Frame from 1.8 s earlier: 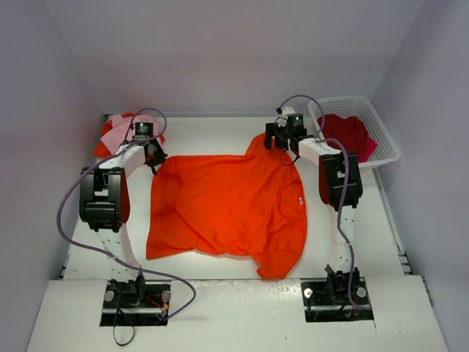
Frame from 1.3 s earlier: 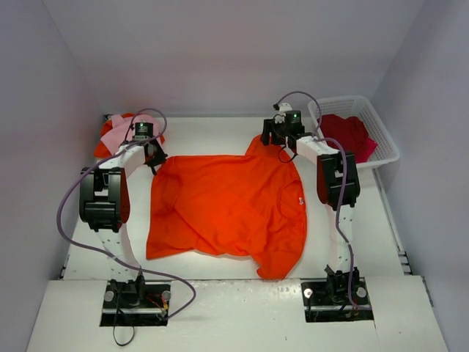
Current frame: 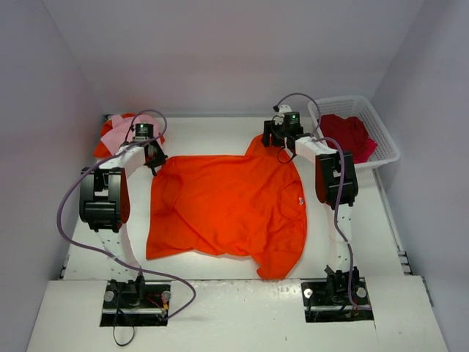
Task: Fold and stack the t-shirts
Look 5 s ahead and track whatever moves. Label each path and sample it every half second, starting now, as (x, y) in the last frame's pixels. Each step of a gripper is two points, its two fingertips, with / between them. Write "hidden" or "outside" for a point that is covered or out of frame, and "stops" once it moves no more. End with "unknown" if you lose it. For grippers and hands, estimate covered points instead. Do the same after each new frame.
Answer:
orange t-shirt: (230, 206) (230, 205) (230, 205) (230, 203) (230, 204) (229, 208) (229, 212) (229, 216) (229, 218) (229, 220) (228, 223)
robot's left gripper: (163, 164)/(165, 163) (163, 164)/(165, 163) (161, 156)/(163, 155) (166, 154)/(168, 153) (161, 155)/(163, 154) (158, 161)/(160, 160) (151, 164)/(152, 163) (145, 173)/(147, 172) (145, 172)/(147, 171) (146, 177)/(147, 175) (139, 183)/(141, 182)
robot's right gripper: (262, 142)/(275, 140) (268, 142)/(270, 142) (271, 143)/(272, 143) (272, 136)/(273, 136) (277, 142)/(278, 142) (286, 156)/(287, 156) (294, 166)/(295, 166) (300, 172)/(301, 172) (304, 180)/(305, 180) (304, 187)/(306, 187) (299, 195)/(300, 195)

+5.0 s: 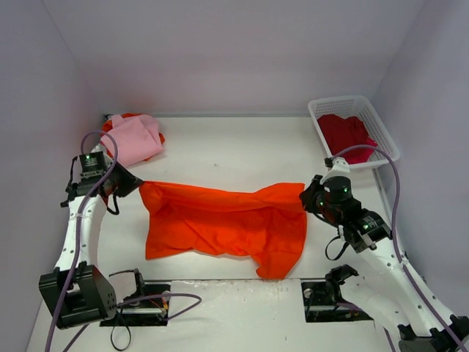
robot's left gripper: (140, 183)/(142, 181) (142, 184)/(143, 182) (142, 185)/(143, 183) (142, 186)/(144, 184) (143, 190)/(145, 188) (135, 198)/(149, 182) (140, 194)/(152, 178) (164, 186)/(178, 172) (172, 185)/(187, 173) (173, 193)/(188, 181) (175, 194)/(189, 182)
robot's right gripper: (300, 195)/(302, 195) (288, 202)/(289, 202) (295, 201)/(297, 201) (297, 201)/(298, 202) (299, 204)/(300, 204) (284, 200)/(312, 210) (281, 201)/(308, 209) (271, 182)/(297, 191) (269, 194)/(294, 203) (269, 200)/(293, 208) (267, 202)/(291, 210)

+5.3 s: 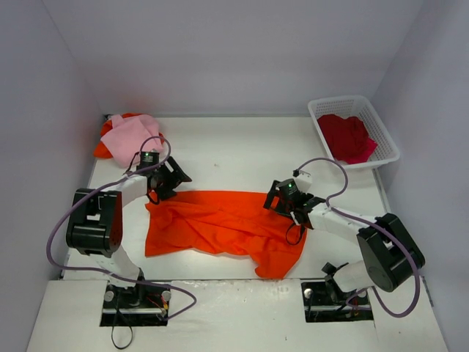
orange t-shirt: (228, 226) (229, 222) (230, 217) (232, 212) (233, 207) (234, 201) (234, 196) stops
robot's left gripper: (176, 193)/(190, 180) (177, 191)/(190, 179) (177, 188)/(191, 175) (178, 184)/(192, 171) (179, 180)/(193, 168) (180, 175)/(194, 162) (182, 169)/(195, 157) (178, 167)/(193, 154) (166, 169)/(184, 155) (159, 192)/(177, 177) (155, 197)/(174, 182)
robot's right gripper: (268, 203)/(291, 212) (266, 198)/(290, 206) (267, 192)/(291, 200) (270, 186)/(293, 194) (272, 181)/(295, 189) (274, 176)/(296, 185) (275, 171)/(297, 179) (277, 168)/(300, 176) (260, 163)/(286, 168) (244, 177)/(269, 179) (243, 174)/(266, 176)

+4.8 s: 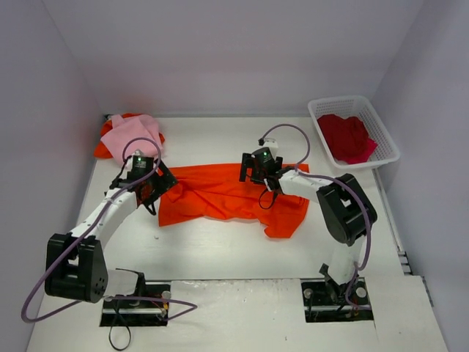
robot's left gripper: (157, 196)/(175, 182) (155, 196)/(173, 182) (159, 186)/(166, 180) (159, 187)/(166, 182) (162, 185)/(164, 184) (158, 180)/(159, 179) (157, 177)/(158, 175) (160, 179)/(162, 177) (146, 162)/(160, 151) (164, 168)/(177, 157) (174, 172)/(186, 163)

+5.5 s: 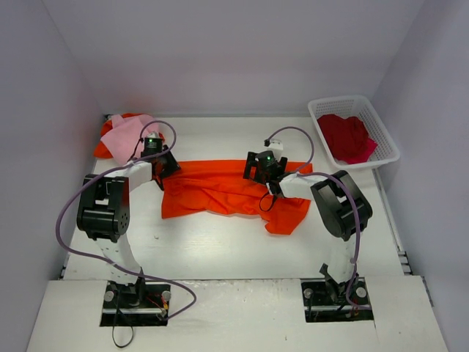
robot's left gripper: (172, 172)/(179, 168) (172, 174)/(175, 172) (162, 173)/(179, 163) (158, 164)/(177, 154) (165, 206)/(184, 194) (165, 212)/(183, 199) (168, 217)/(186, 205) (170, 213)/(188, 200) (170, 212)/(188, 200) (167, 213)/(184, 202) (168, 214)/(184, 203)
robot's right gripper: (248, 172)/(271, 175) (248, 172)/(271, 175) (250, 175)/(274, 178) (259, 161)/(285, 165) (250, 201)/(277, 204) (247, 228)/(274, 232) (254, 229)/(280, 234) (258, 227)/(283, 232) stops

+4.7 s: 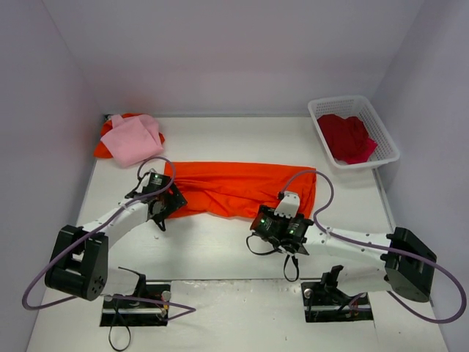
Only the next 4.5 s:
orange t-shirt: (240, 194) (240, 194) (240, 194) (239, 194) (239, 193) (238, 191) (238, 189) (237, 187) (237, 185) (237, 183)
robot's left gripper: (167, 215)/(183, 204) (170, 212)/(183, 203) (174, 211)/(178, 208) (175, 211)/(177, 210) (174, 200)/(175, 199) (169, 193)/(171, 192) (167, 187)/(168, 186) (166, 184)/(168, 182) (169, 178)/(170, 177) (167, 176)/(169, 175)
robot's right gripper: (260, 226)/(285, 231) (261, 226)/(285, 231) (262, 229)/(284, 233) (270, 231)/(272, 231) (265, 219)/(266, 219) (274, 205)/(275, 205) (276, 195)/(277, 195) (277, 192)/(279, 192) (282, 185)/(284, 185) (283, 182)/(284, 182)

